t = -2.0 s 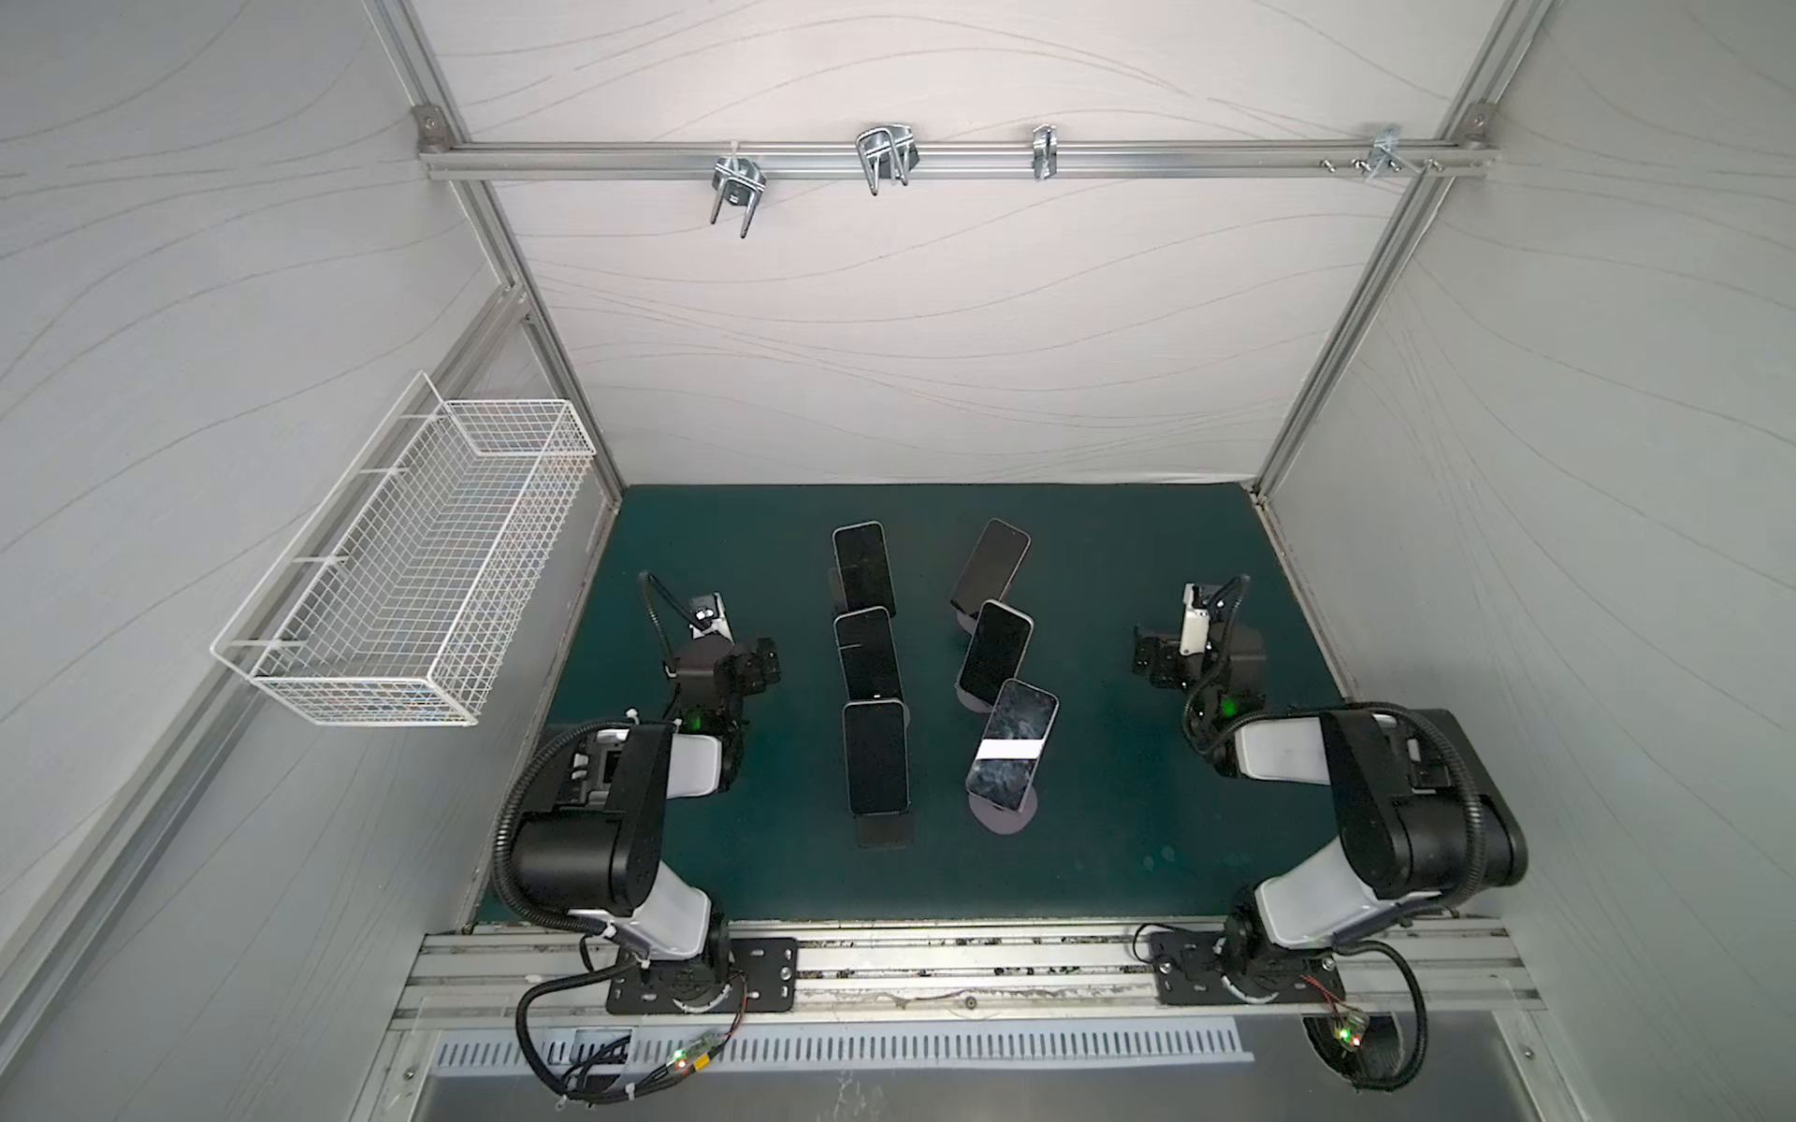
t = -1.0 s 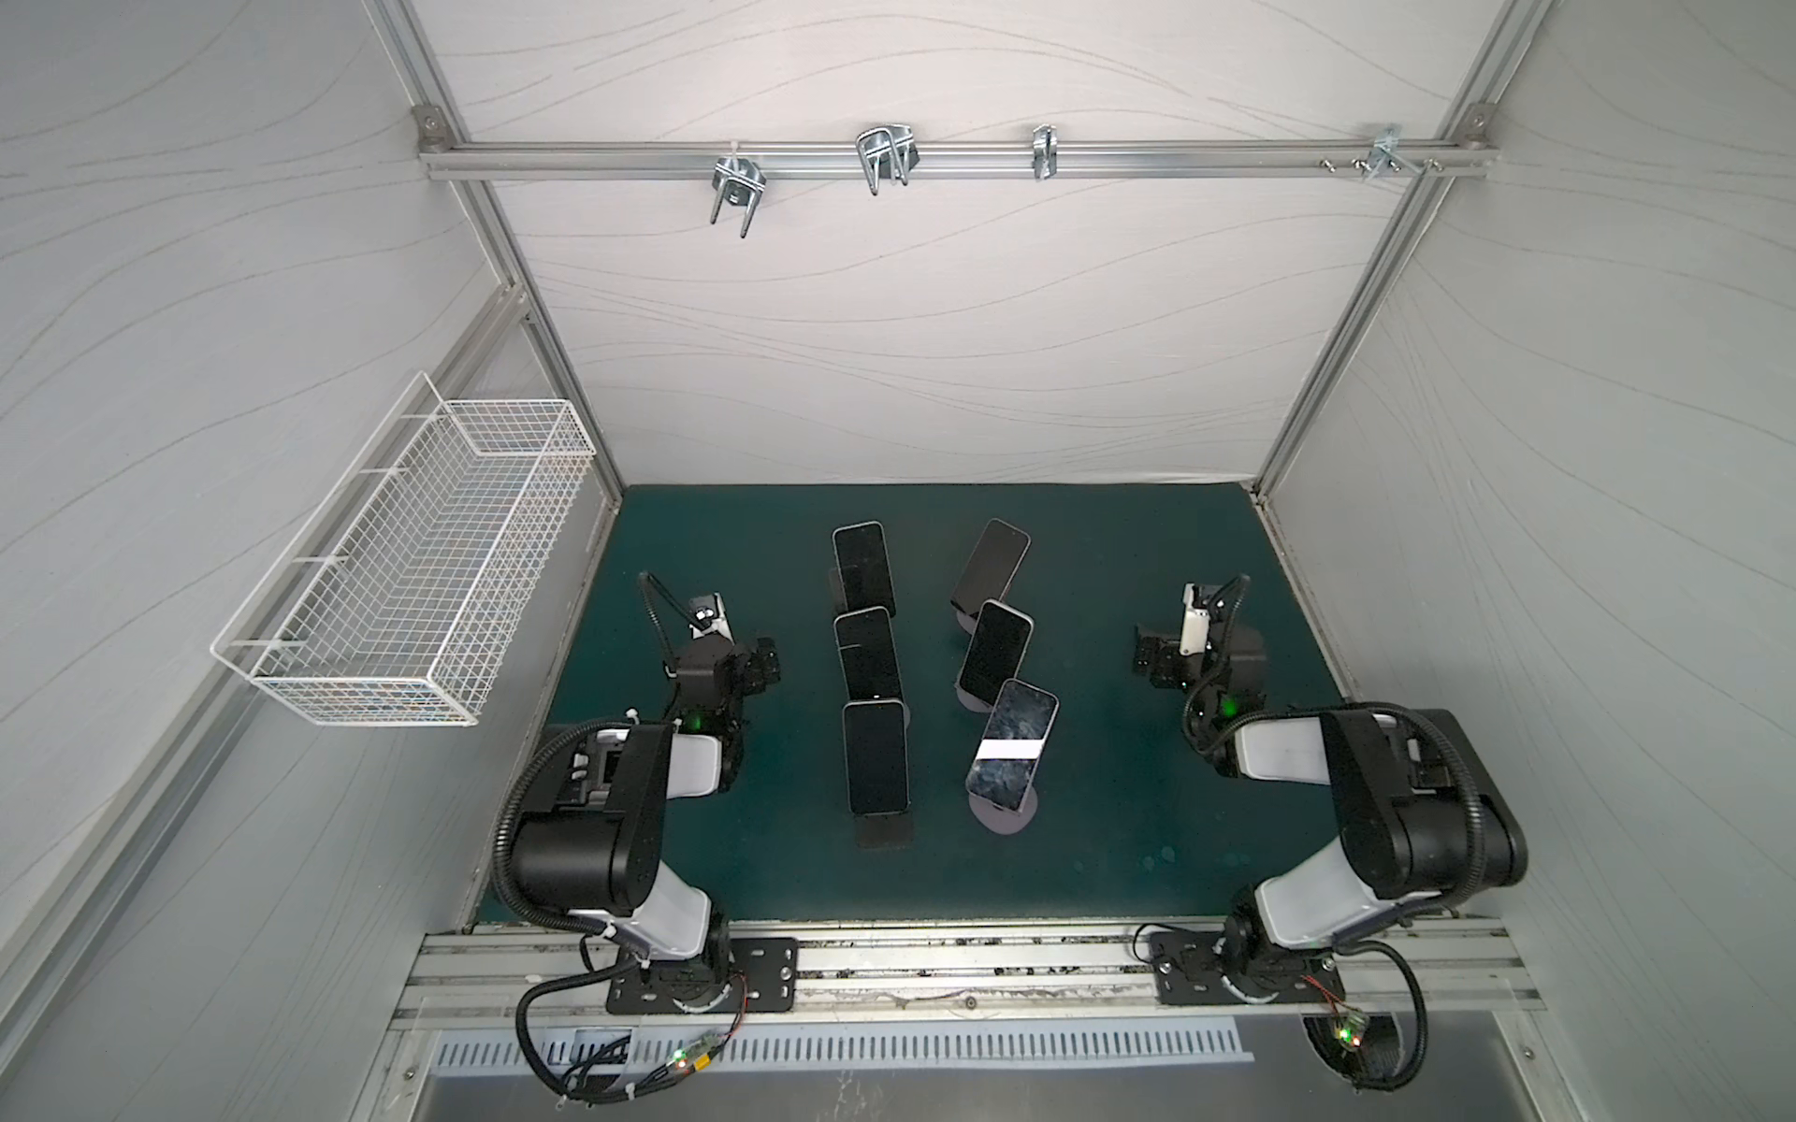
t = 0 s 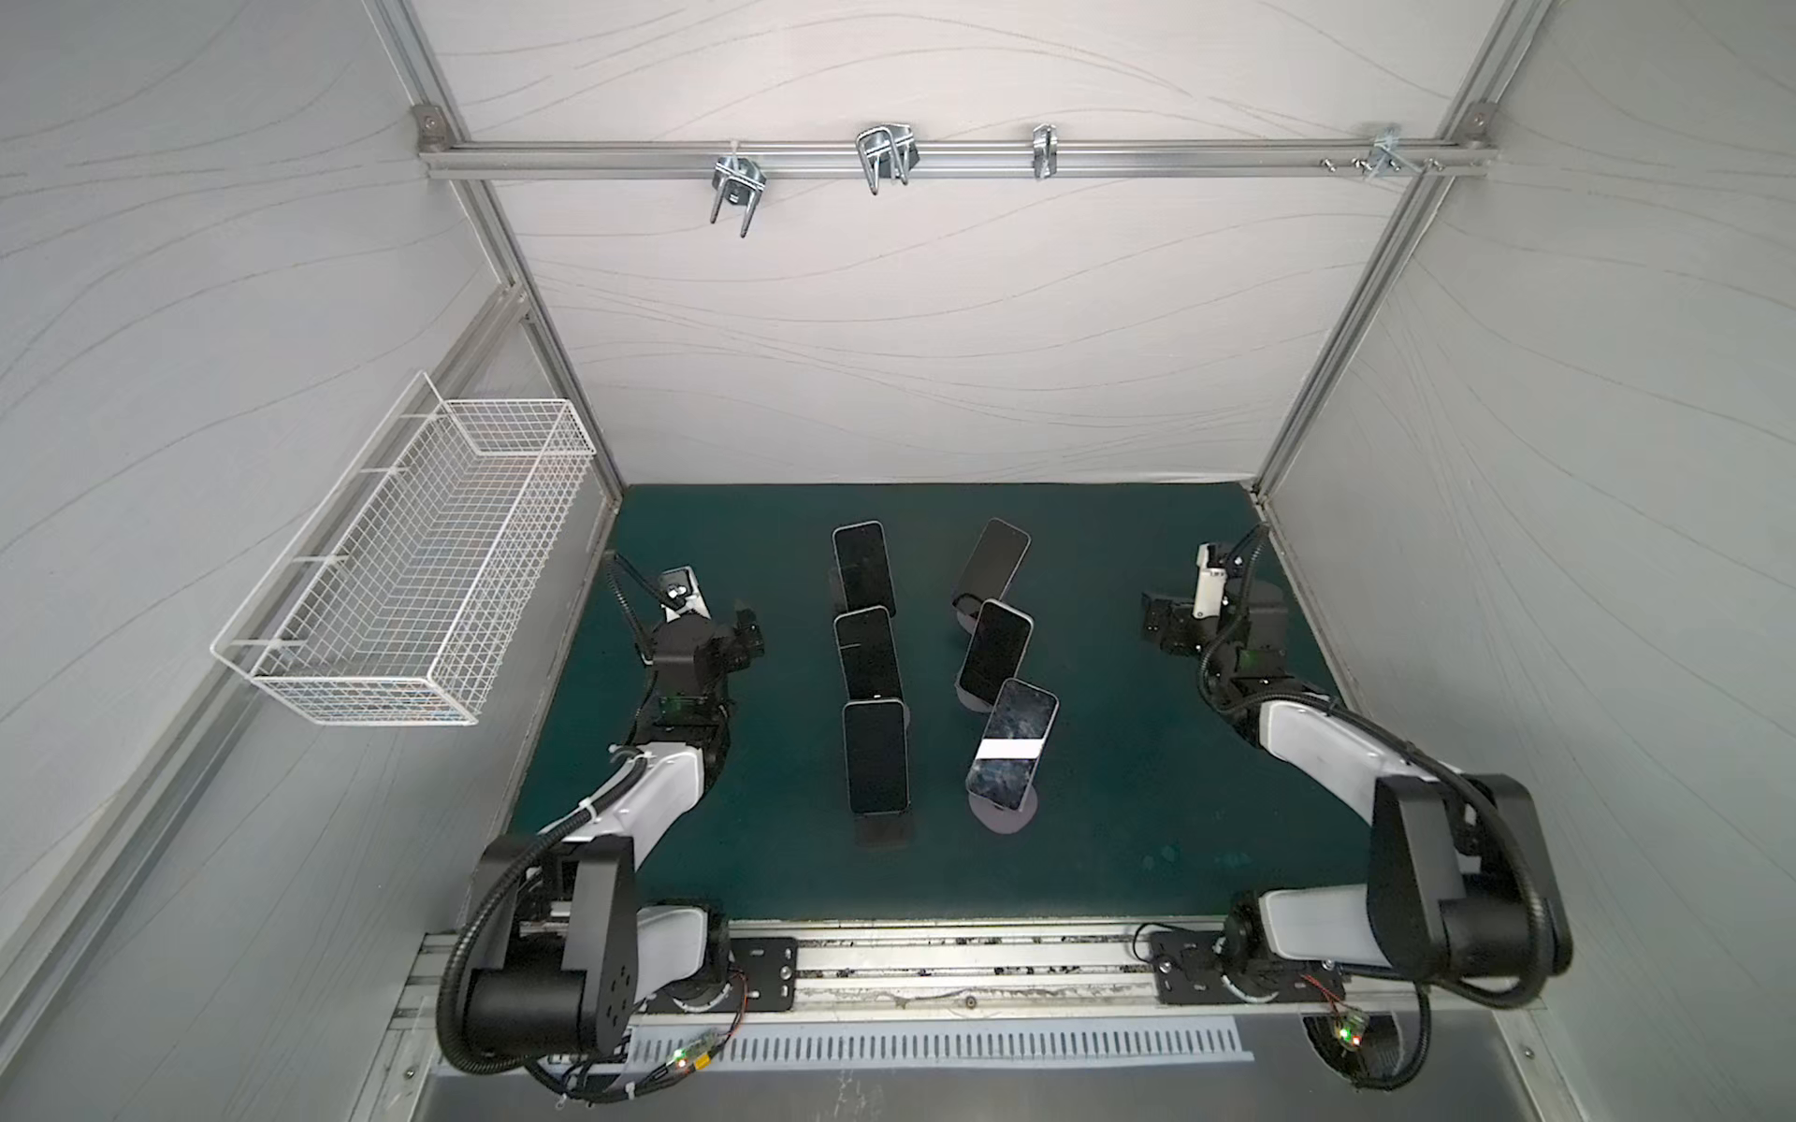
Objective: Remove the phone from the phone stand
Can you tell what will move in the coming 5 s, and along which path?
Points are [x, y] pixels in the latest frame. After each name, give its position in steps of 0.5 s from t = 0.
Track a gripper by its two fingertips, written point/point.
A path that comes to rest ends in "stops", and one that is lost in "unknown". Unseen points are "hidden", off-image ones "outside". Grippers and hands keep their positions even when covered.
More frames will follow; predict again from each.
left gripper: [657, 603]/[744, 603] [617, 551]/[727, 551] [596, 555]/[729, 554] [598, 581]/[740, 580] [619, 616]/[759, 620] [623, 636]/[754, 649] [686, 644]/[801, 658] [755, 676]/[851, 700] [810, 715]/[891, 747] [839, 755]/[920, 783] [843, 757]/[926, 783]
right gripper: [1145, 595]/[1229, 595] [1166, 555]/[1265, 554] [1153, 587]/[1261, 574] [1123, 626]/[1228, 600] [1083, 633]/[1182, 605] [1048, 654]/[1142, 619] [1037, 664]/[1129, 627] [1037, 676]/[1127, 639] [1043, 695]/[1125, 656] [1058, 726]/[1122, 682] [1054, 735]/[1119, 690]

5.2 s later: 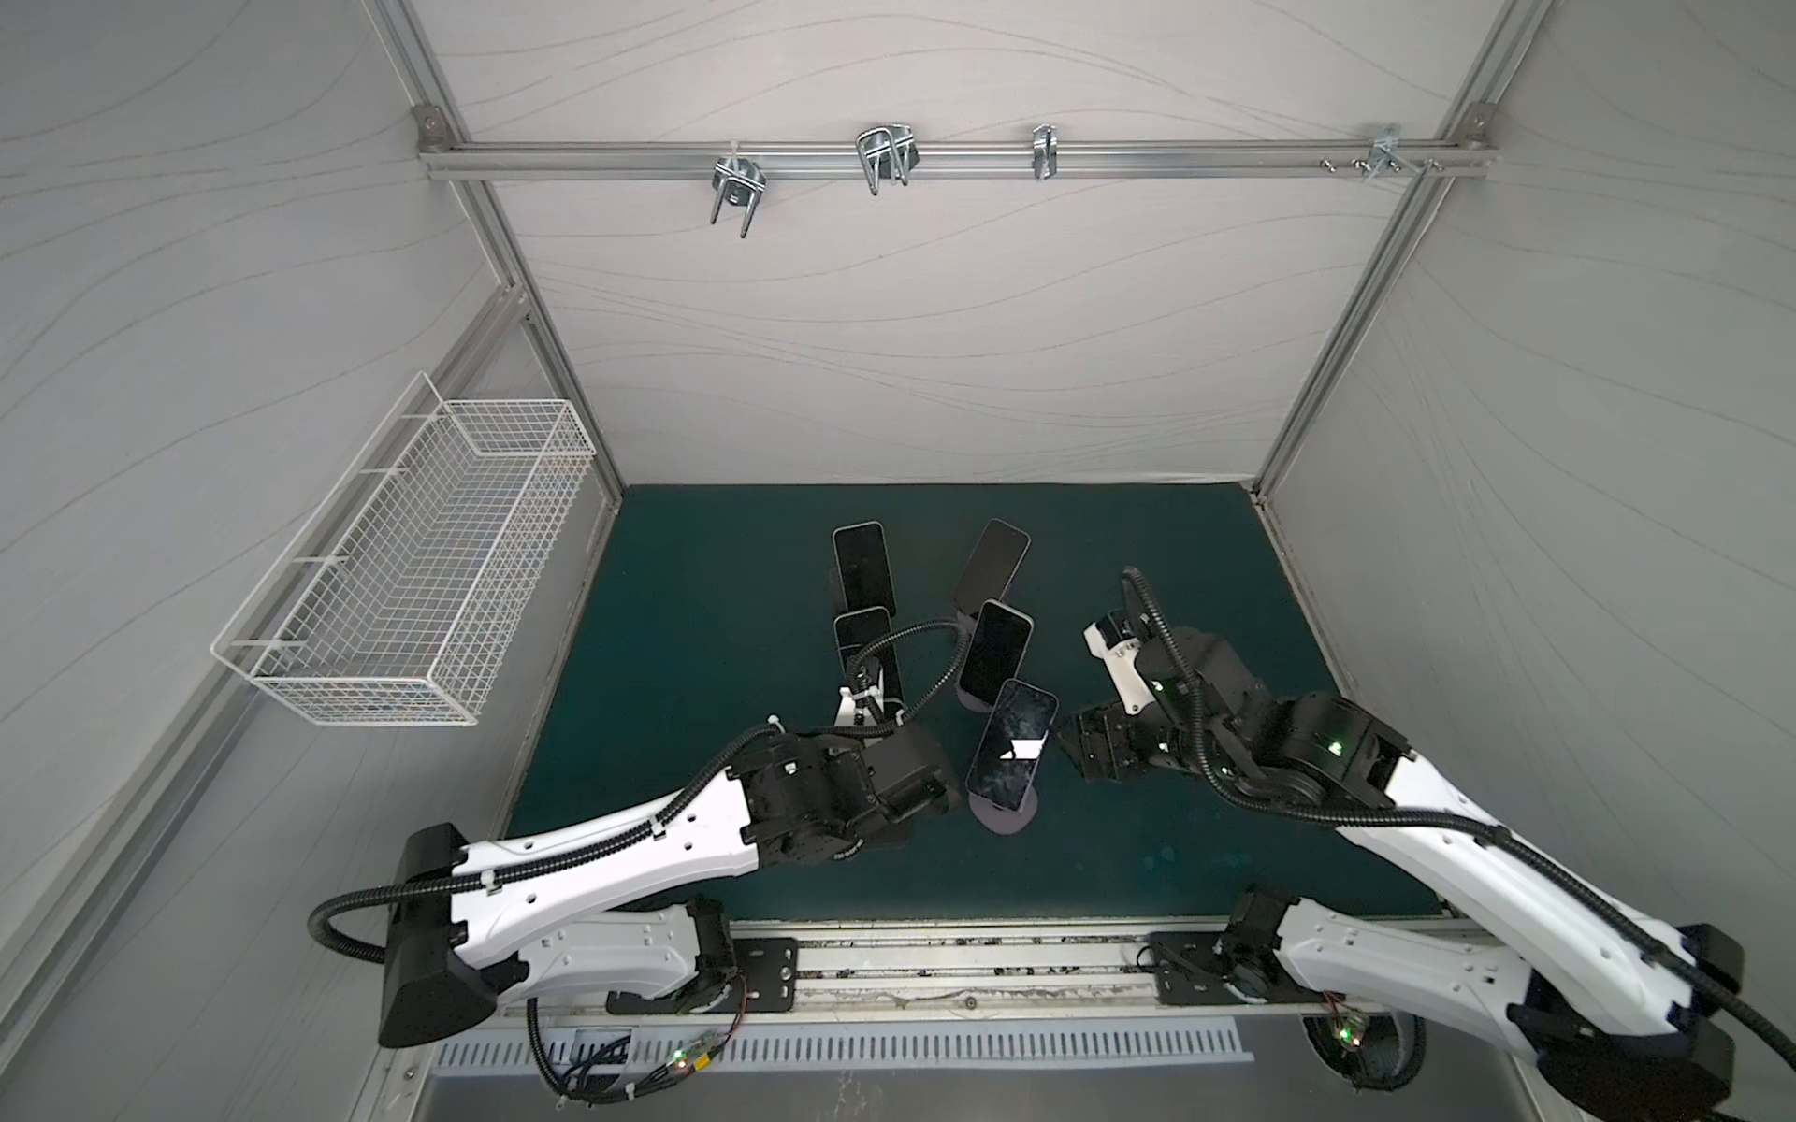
left gripper: [845, 757]/[929, 783] [831, 753]/[911, 779] [830, 752]/[911, 775] [837, 752]/[922, 771] [839, 752]/[926, 771] [839, 751]/[925, 767] [841, 750]/[923, 758] [842, 749]/[920, 751] stops

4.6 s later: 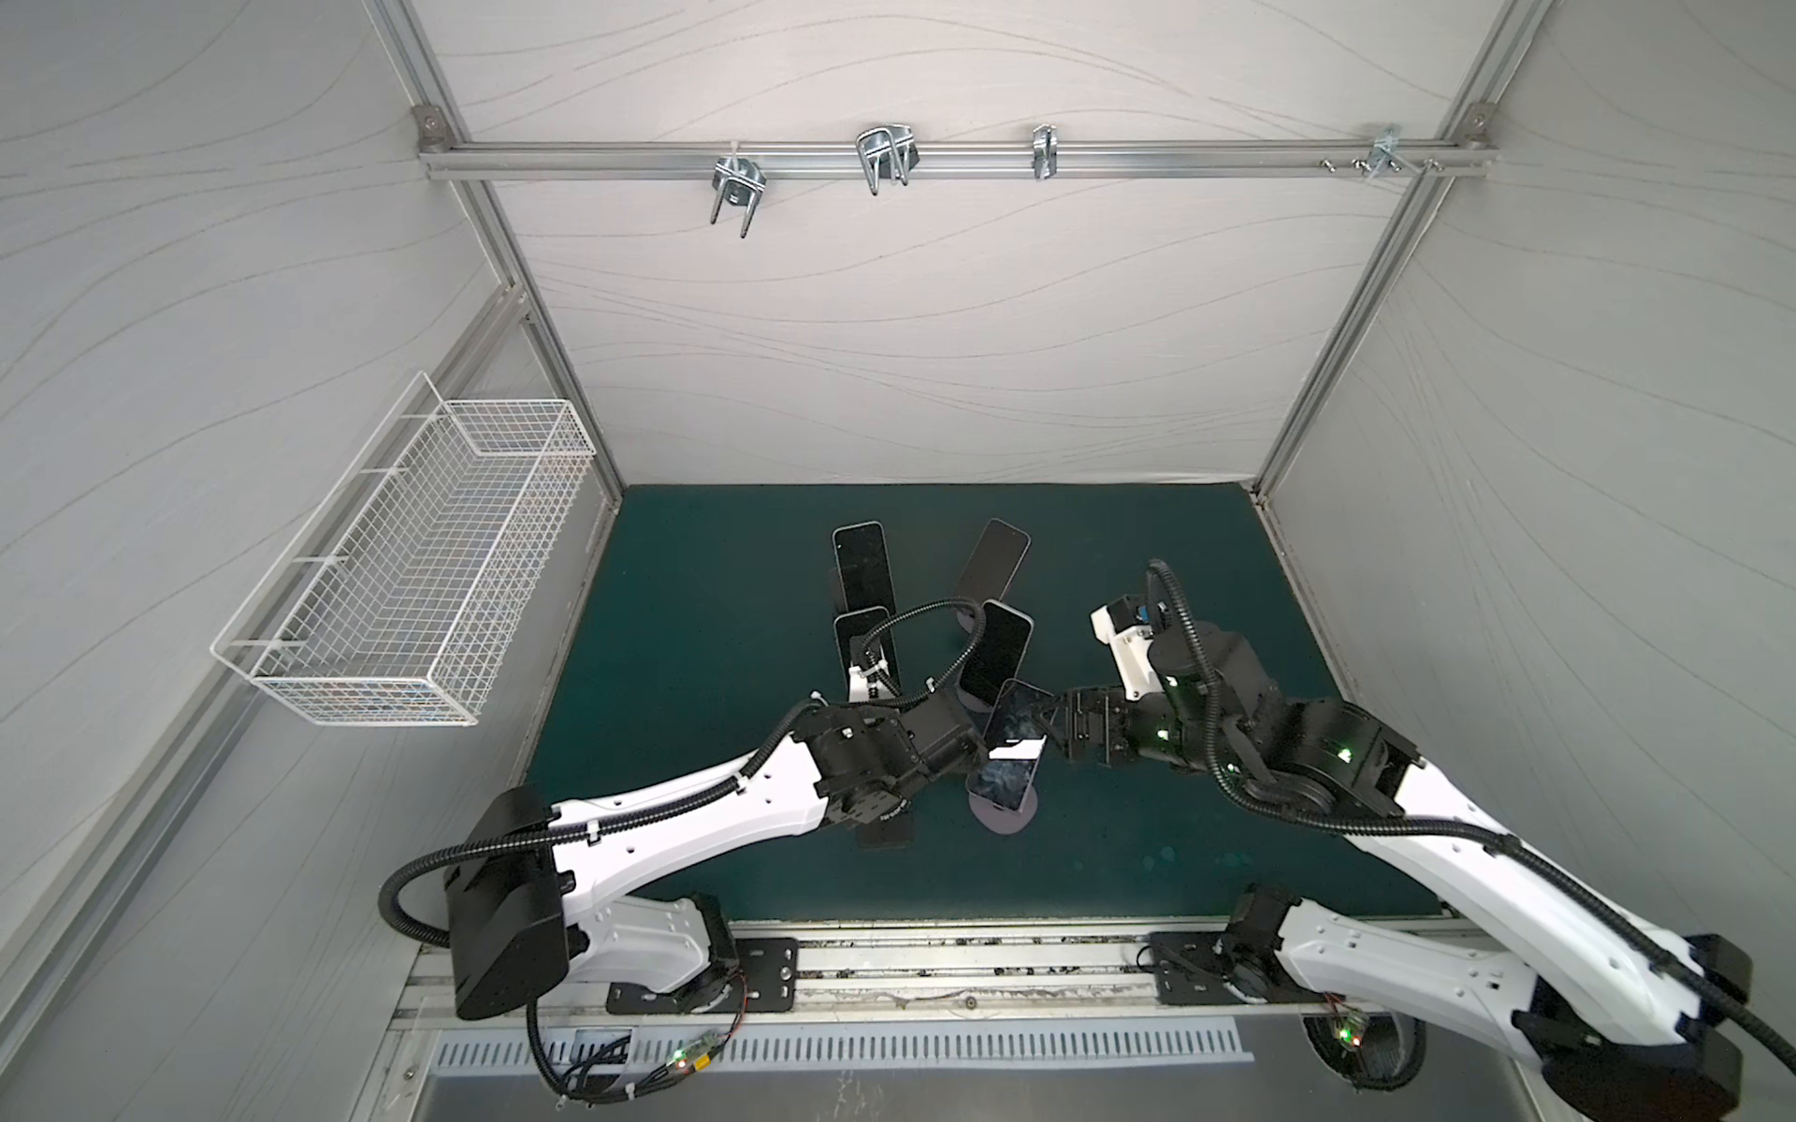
black smartphone: hidden hidden hidden hidden hidden hidden [873, 755] [866, 755] [828, 761] [768, 767] [755, 758]
left gripper: [845, 749]/[909, 749] [845, 749]/[909, 749] [845, 749]/[909, 749] [845, 749]/[909, 749] [845, 749]/[909, 749] [844, 748]/[908, 748] [842, 746]/[907, 746] [836, 746]/[900, 746] [798, 751]/[862, 751] [737, 754]/[802, 752] [724, 742]/[789, 741]

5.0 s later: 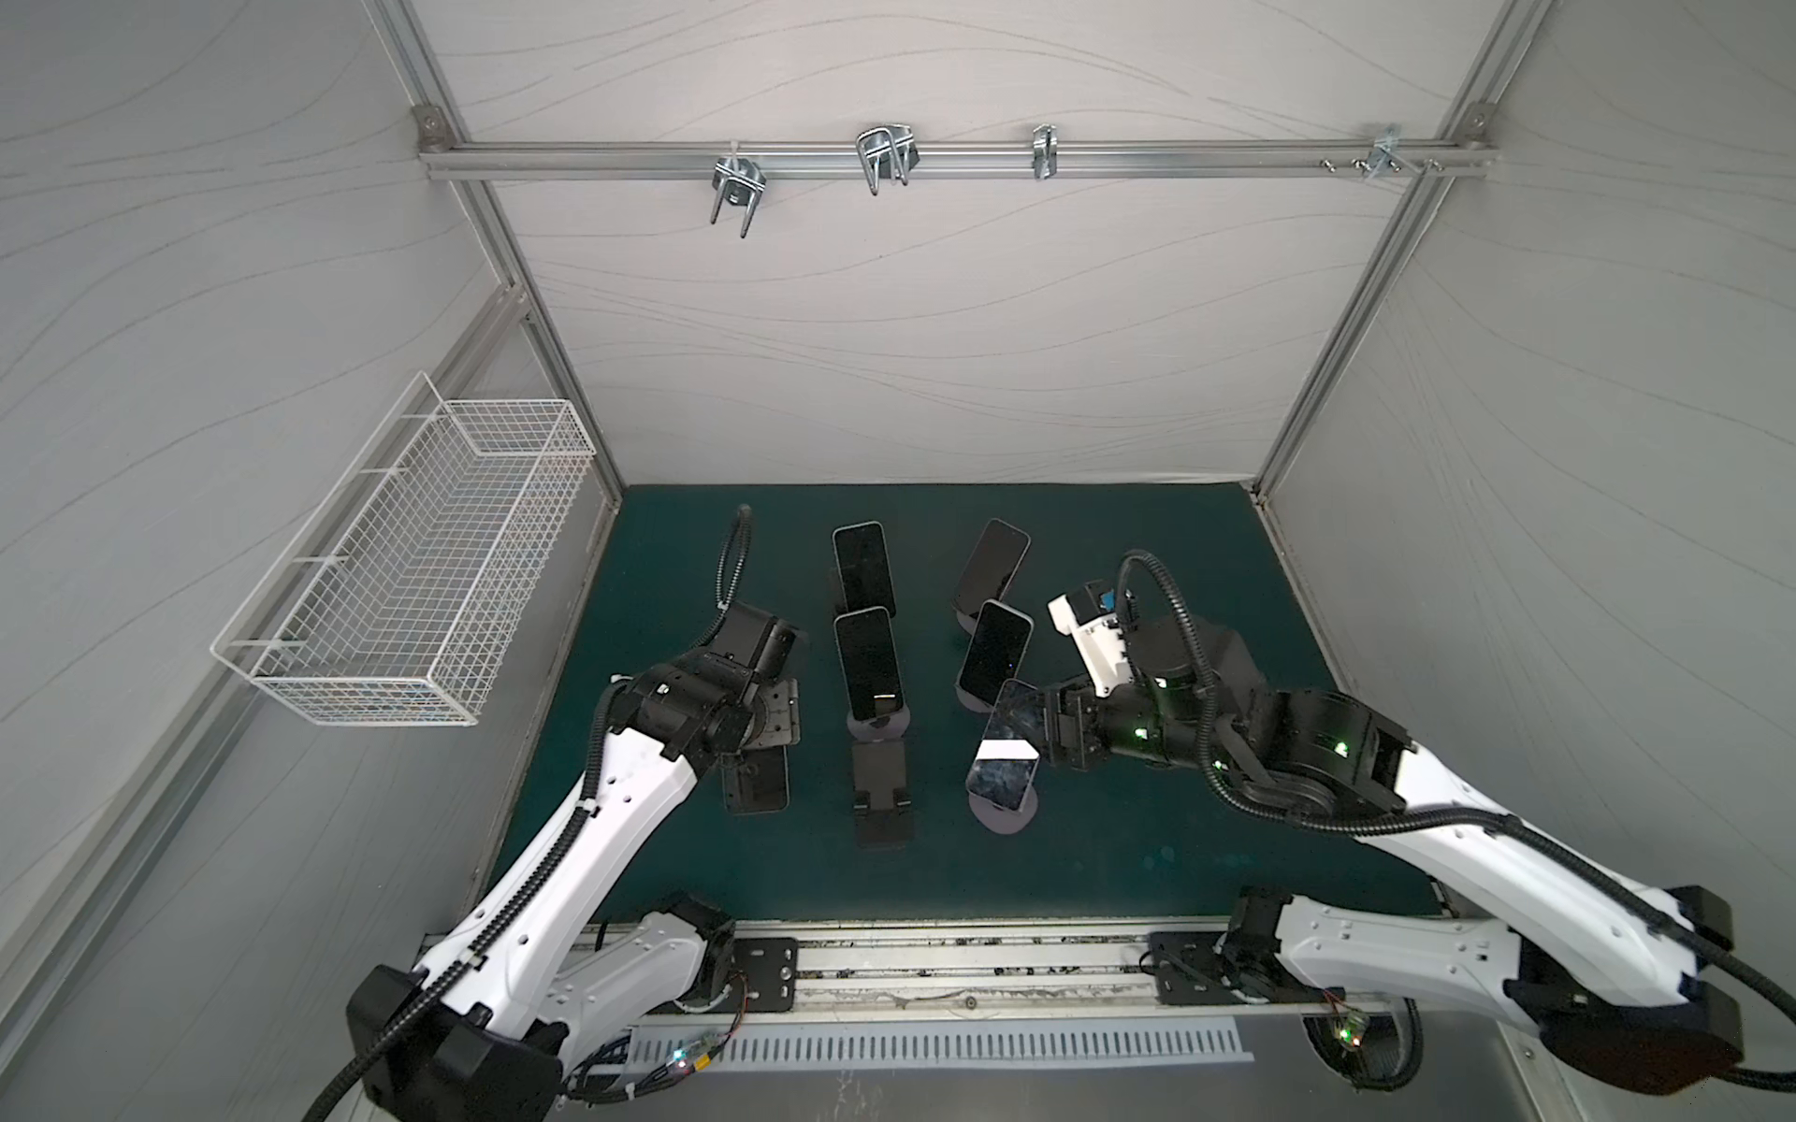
black smartphone: [755, 757] [743, 752] [732, 752] [722, 750] [711, 750] [697, 756] [690, 761] stops
left gripper: [724, 741]/[789, 741] [712, 736]/[776, 736] [701, 732]/[766, 732] [693, 730]/[758, 735] [684, 731]/[748, 739] [672, 736]/[736, 745] [665, 741]/[727, 750] [657, 745]/[719, 753] [652, 748]/[712, 755] [651, 745]/[710, 750] [651, 737]/[710, 740]
right gripper: [1007, 726]/[1072, 684] [1007, 736]/[1070, 692] [980, 767]/[1030, 708] [947, 784]/[981, 723] [909, 802]/[932, 739] [868, 817]/[893, 753] [859, 821]/[884, 756] [853, 825]/[876, 761] [844, 836]/[866, 771] stops

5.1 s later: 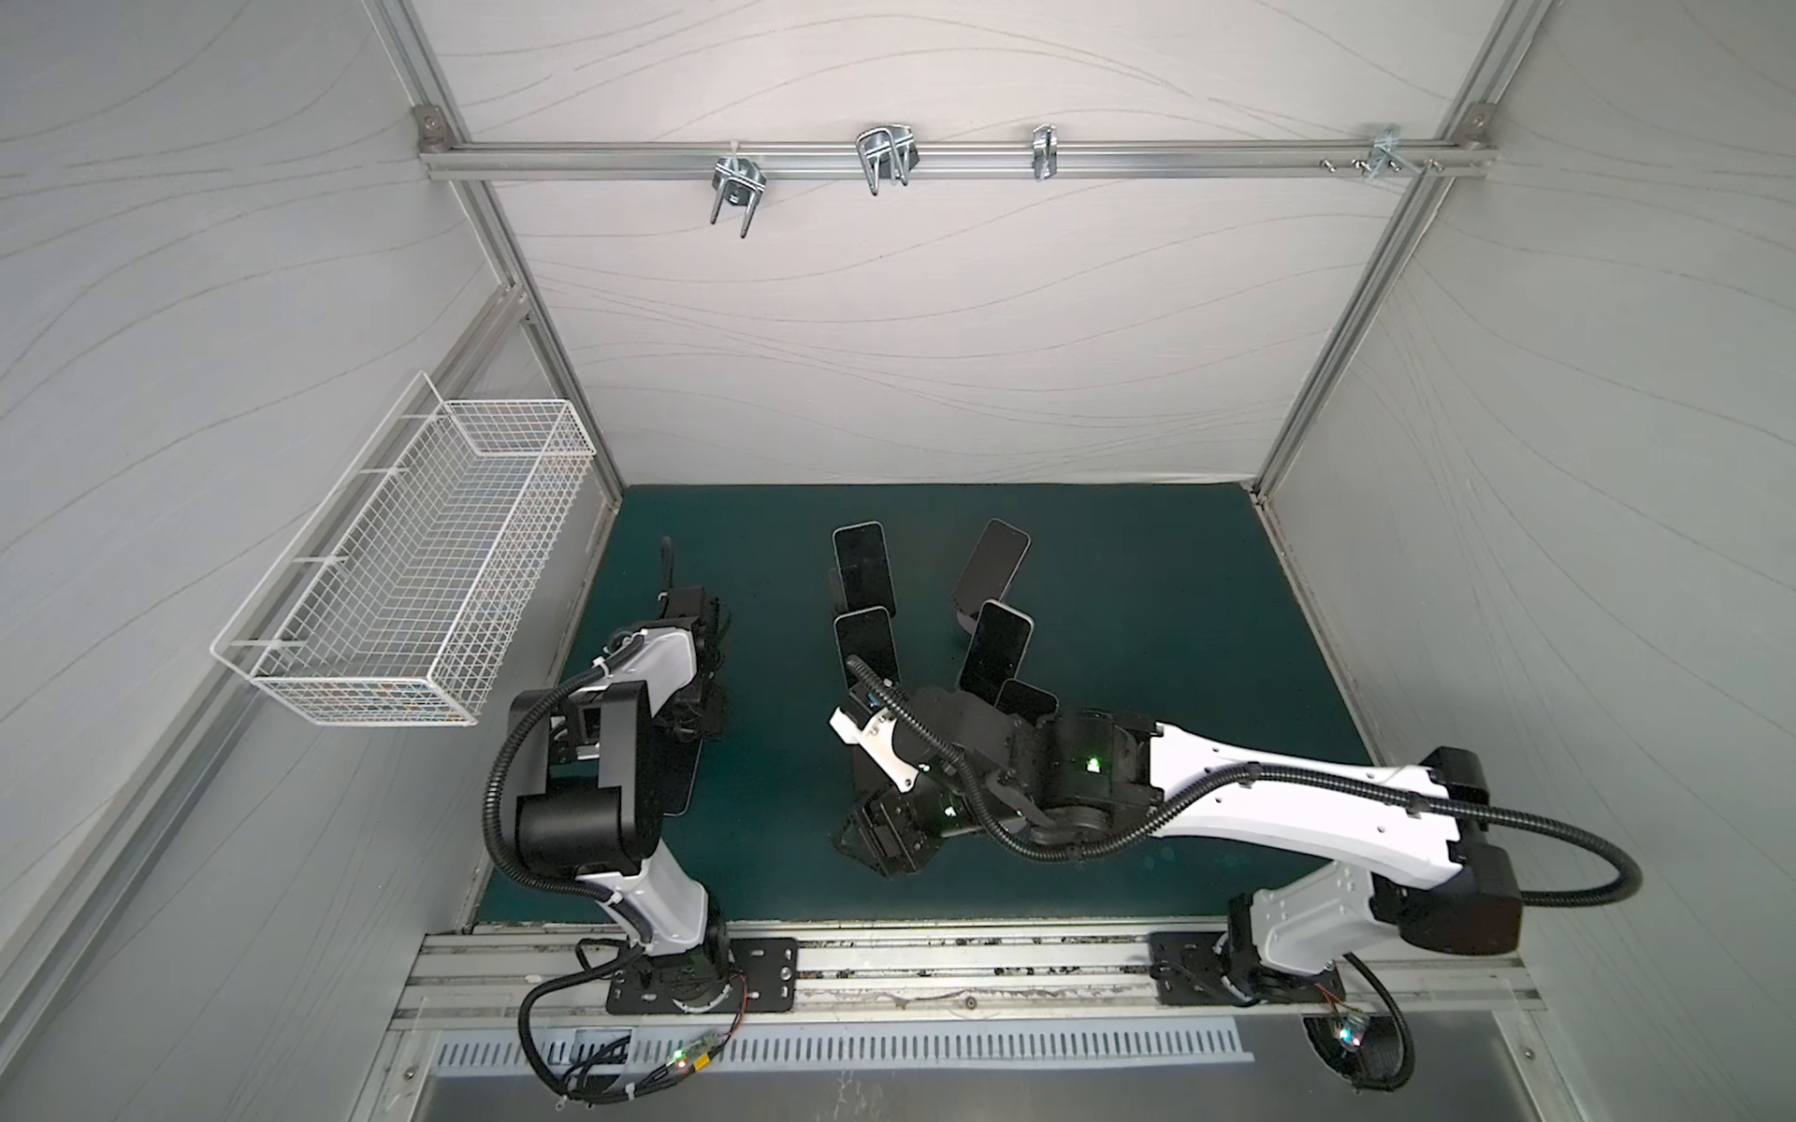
left gripper: [651, 735]/[710, 738] [648, 732]/[710, 732] [648, 732]/[710, 732] [648, 728]/[710, 730] [648, 726]/[710, 729] [648, 726]/[712, 729] [648, 726]/[713, 729] [646, 724]/[715, 727] [645, 719]/[722, 723] [643, 714]/[732, 718] [645, 706]/[741, 713]

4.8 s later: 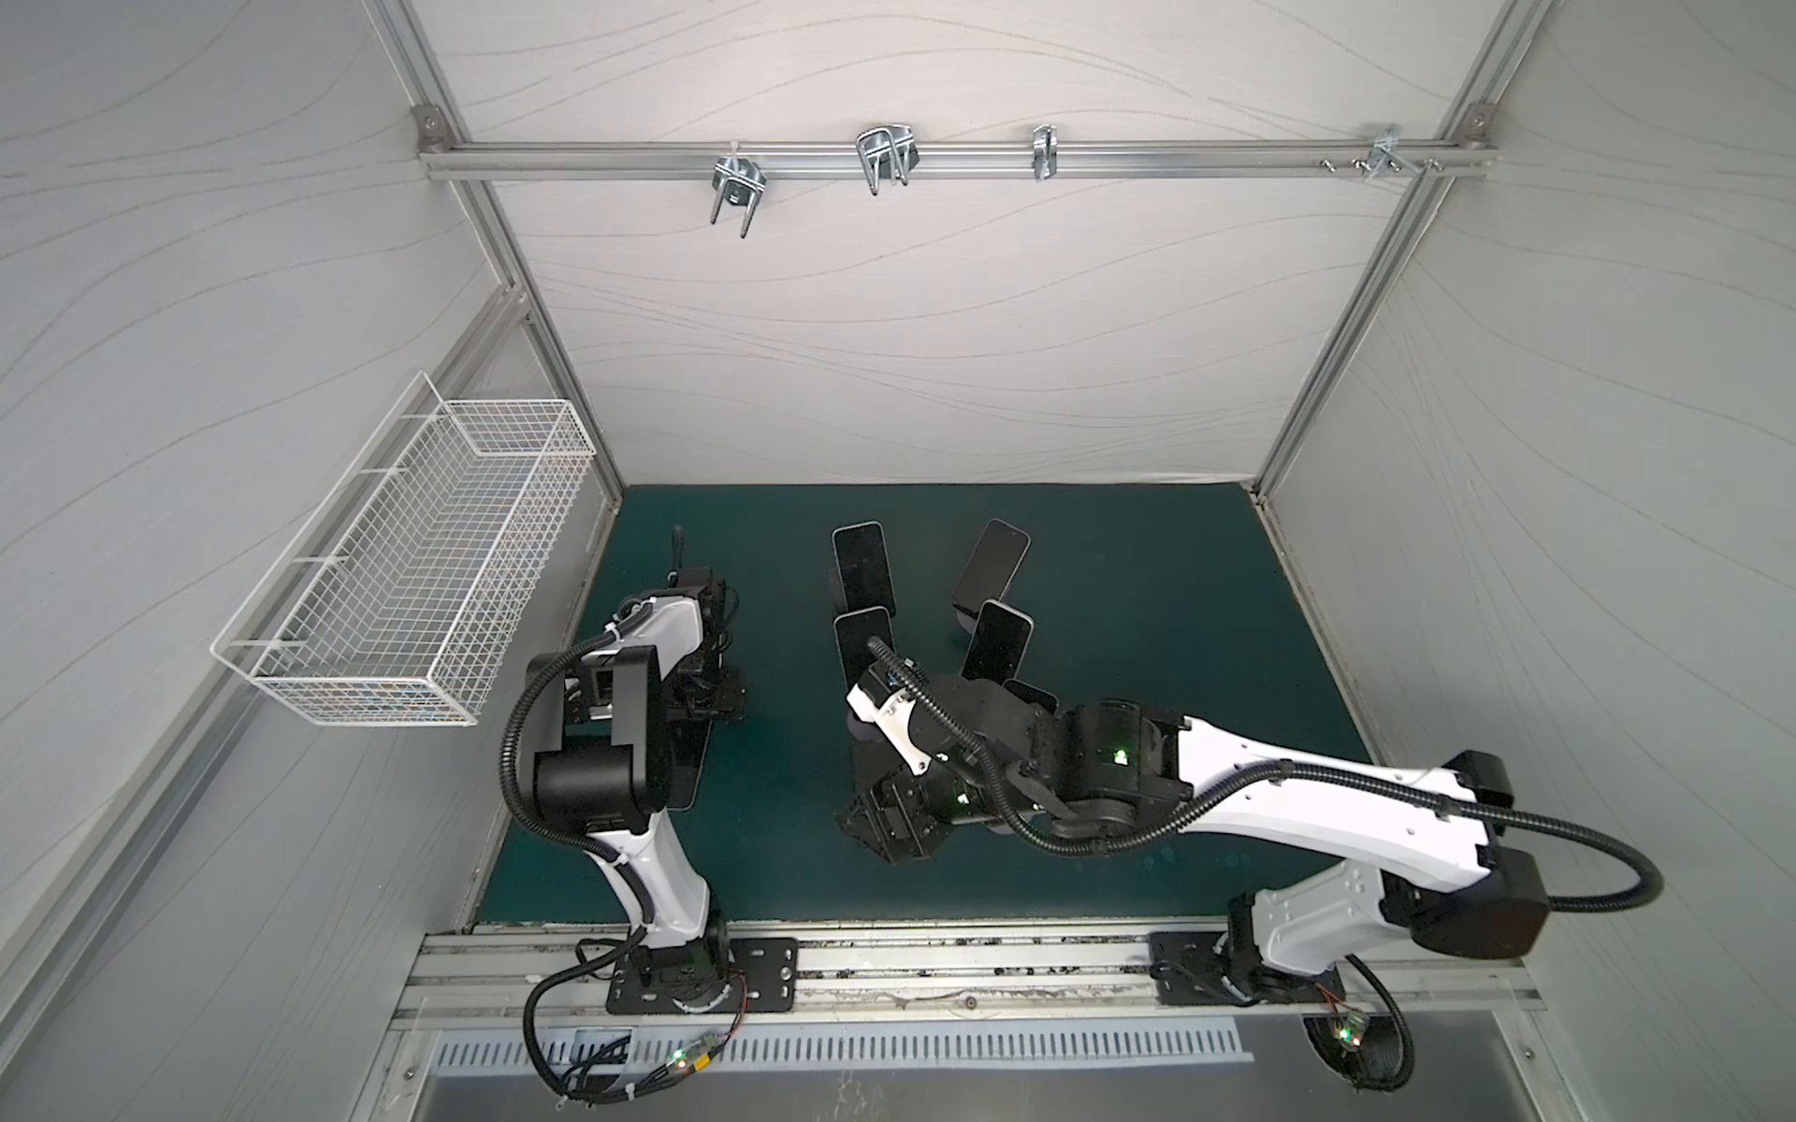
left gripper: [643, 710]/[738, 715] [649, 700]/[746, 707] [654, 692]/[753, 700] [654, 687]/[755, 695] [659, 676]/[760, 682] [687, 682]/[786, 700] [749, 698]/[839, 731] [833, 732]/[905, 781] [881, 757]/[940, 813] [932, 757]/[976, 816] [949, 751]/[995, 804]
right gripper: [839, 827]/[867, 766] [857, 821]/[885, 759] [874, 815]/[902, 753] [890, 809]/[918, 748] [932, 785]/[971, 729] [970, 774]/[1019, 720] [998, 769]/[1052, 717] stops

